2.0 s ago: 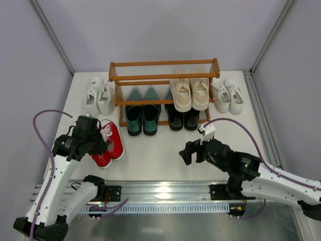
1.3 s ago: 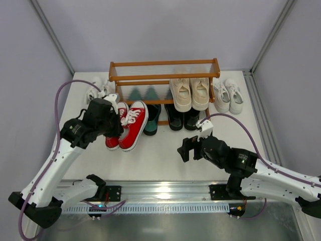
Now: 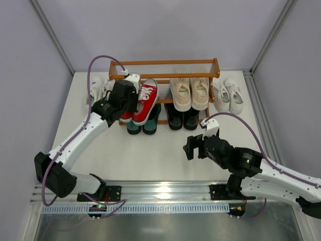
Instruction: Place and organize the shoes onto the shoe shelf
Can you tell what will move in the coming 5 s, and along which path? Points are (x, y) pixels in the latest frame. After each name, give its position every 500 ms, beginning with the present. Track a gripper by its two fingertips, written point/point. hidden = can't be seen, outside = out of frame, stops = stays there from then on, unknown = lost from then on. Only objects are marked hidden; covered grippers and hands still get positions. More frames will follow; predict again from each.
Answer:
red sneaker: (129, 101) (130, 93) (130, 89) (129, 87) stops
red sneaker: (145, 102) (146, 95) (146, 89) stops
robot's left gripper: (135, 103)/(135, 103) (137, 96)/(137, 96) (136, 90)/(136, 90) (134, 88)/(138, 89) (129, 81)/(147, 81) (128, 96)/(145, 94) (121, 116)/(137, 117) (118, 122)/(134, 124) (118, 126)/(134, 129) (121, 130)/(136, 133) (118, 131)/(132, 134)
robot's right gripper: (184, 147)/(202, 141) (187, 147)/(204, 141) (189, 147)/(207, 142) (190, 147)/(207, 142) (191, 146)/(209, 142) (219, 137)/(238, 140) (190, 143)/(207, 136) (214, 126)/(225, 134) (245, 103)/(255, 116) (233, 83)/(248, 89) (226, 93)/(240, 97)

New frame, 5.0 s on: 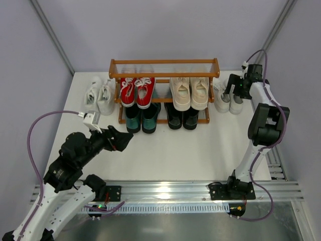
small white sneaker: (220, 96) (221, 96) (222, 96) (222, 96) (222, 96) (222, 98) (220, 112) (219, 115) stops
small white sneaker: (234, 96) (235, 96) (235, 96) (235, 96) (237, 97) (239, 102) (237, 117) (237, 120) stops
robot's right gripper: (224, 94)/(239, 97) (224, 98)/(237, 102) (228, 94)/(240, 101) (227, 98)/(240, 103) (229, 102)/(239, 106) (231, 108)/(232, 108) (229, 121)/(232, 122) (225, 120)/(238, 125) (227, 119)/(231, 120) (226, 119)/(228, 119) (226, 120)/(230, 121)

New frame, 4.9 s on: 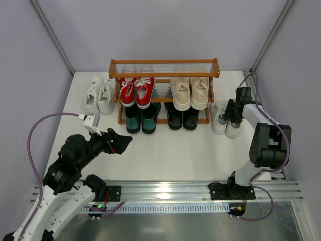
small white sneaker: (219, 115) (222, 115) (252, 69) (206, 40) (193, 48) (184, 57) (183, 63) stops
small white sneaker: (235, 119) (237, 119) (273, 77) (227, 41) (212, 49) (203, 58) (202, 64) stops
robot's left gripper: (117, 134)/(132, 137) (116, 135)/(131, 137) (116, 135)/(131, 137) (116, 134)/(131, 137) (113, 134)/(128, 136) (112, 135)/(127, 137) (109, 136)/(125, 138) (108, 137)/(123, 138) (108, 136)/(123, 138) (107, 135)/(123, 135) (95, 121)/(114, 115)
robot's right gripper: (225, 119)/(232, 121) (231, 120)/(232, 120) (258, 80)/(259, 80) (218, 50)/(219, 50) (193, 64)/(194, 64) (194, 61)/(196, 61) (193, 58)/(196, 58) (191, 59)/(200, 60) (190, 57)/(204, 58) (192, 50)/(210, 51) (229, 71)/(252, 70)

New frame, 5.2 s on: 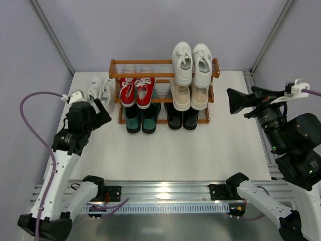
large white sneaker: (93, 97) (93, 97) (93, 97) (93, 97) (92, 99) (85, 109) (83, 95) (86, 73) (110, 56) (122, 54) (122, 55)
large white sneaker: (107, 96) (107, 96) (107, 96) (107, 96) (105, 97) (98, 104) (101, 88) (109, 66) (132, 51) (144, 51) (145, 53)
robot's left gripper: (89, 122)/(107, 113) (85, 115)/(98, 103) (85, 92)/(100, 86) (92, 103)/(107, 101) (100, 103)/(101, 103) (91, 112)/(93, 111) (80, 100)/(81, 99) (103, 88)/(105, 87) (120, 64)/(122, 64) (132, 69)/(134, 69) (133, 66)/(134, 66)
robot's right gripper: (229, 87)/(251, 86) (216, 118)/(234, 112) (212, 129)/(228, 123) (210, 131)/(226, 125) stops

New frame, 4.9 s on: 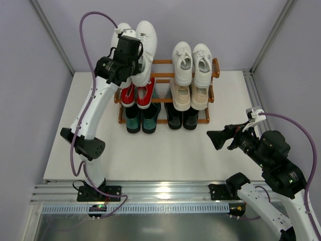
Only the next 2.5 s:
robot's left gripper: (131, 67)/(133, 67) (131, 63)/(137, 63) (120, 43)/(140, 38) (112, 46)/(135, 41) (106, 101)/(126, 100) (100, 120)/(120, 120)
robot's right gripper: (208, 131)/(224, 126) (209, 131)/(225, 126) (209, 131)/(225, 126) (209, 131)/(225, 126) (203, 129)/(219, 123) (201, 127)/(216, 122)

